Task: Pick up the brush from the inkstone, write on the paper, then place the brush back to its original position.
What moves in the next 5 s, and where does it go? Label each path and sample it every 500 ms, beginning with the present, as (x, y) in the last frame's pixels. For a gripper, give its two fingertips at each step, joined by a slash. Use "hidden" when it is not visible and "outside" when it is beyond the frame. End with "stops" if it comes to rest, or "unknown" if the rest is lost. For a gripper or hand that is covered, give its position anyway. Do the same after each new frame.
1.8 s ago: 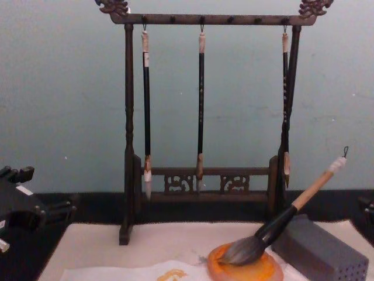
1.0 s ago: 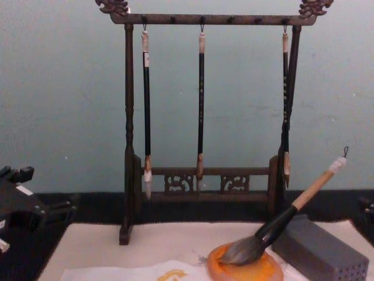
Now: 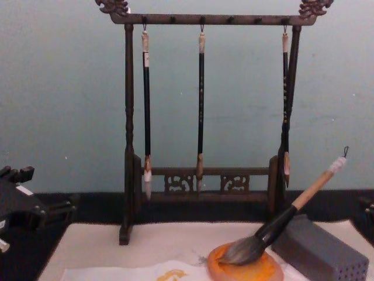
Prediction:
large calligraphy brush: (279, 221) (279, 221) (279, 221) (279, 221) (279, 221) (279, 221) (279, 221) (279, 221) (279, 221) (279, 221) (278, 212)
robot's right gripper: (362, 199)/outside (362, 199)/outside (362, 199)/outside (355, 189)/outside (344, 185)/outside (331, 170)/(359, 201) (315, 168)/(340, 199) (306, 167)/(332, 198) (306, 167)/(331, 197) (310, 173)/(326, 191) (317, 180)/(322, 186)

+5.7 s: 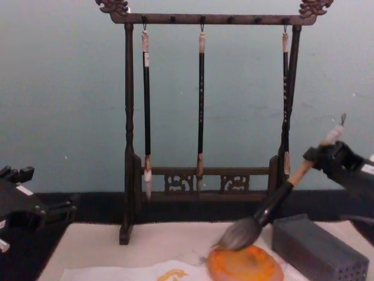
large calligraphy brush: (276, 198) (262, 184) (249, 188) (233, 184) (215, 187) (208, 193) (212, 197) (217, 201) (227, 208) (236, 212) (244, 197)
robot's right gripper: (313, 152)/(317, 157) (288, 127)/(294, 131) (264, 126)/(271, 127) (240, 128)/(248, 125) (216, 135)/(225, 132) (209, 142)/(217, 138) (210, 148)/(218, 144) (215, 153)/(223, 148) (224, 161)/(232, 155) (234, 163)/(242, 157) (243, 164)/(251, 157)

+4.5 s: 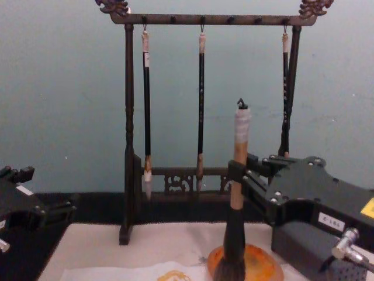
large calligraphy brush: (236, 212) (244, 197) (253, 183) (260, 181) (267, 188) (274, 194) (277, 202) (279, 211) (279, 215) (280, 220) (281, 224)
robot's right gripper: (234, 163)/(242, 157) (243, 164)/(251, 157) (254, 139)/(262, 134) (280, 108)/(288, 107) (304, 126)/(310, 130) (311, 145)/(316, 151) (311, 160)/(316, 166) (315, 167)/(319, 173) (315, 172)/(320, 178) (318, 177)/(322, 183) (321, 181)/(325, 187)

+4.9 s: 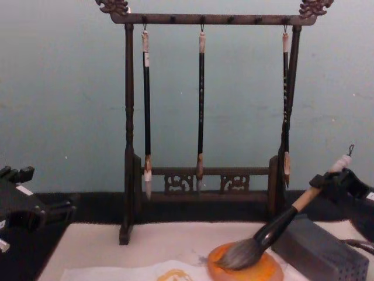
robot's right gripper: (320, 181)/(324, 187) (322, 180)/(327, 187) (318, 176)/(328, 190) (313, 169)/(332, 197) (313, 167)/(336, 200) (344, 177)/(368, 211) (341, 165)/outside (318, 191)/(366, 180) (316, 196)/(365, 185) stops

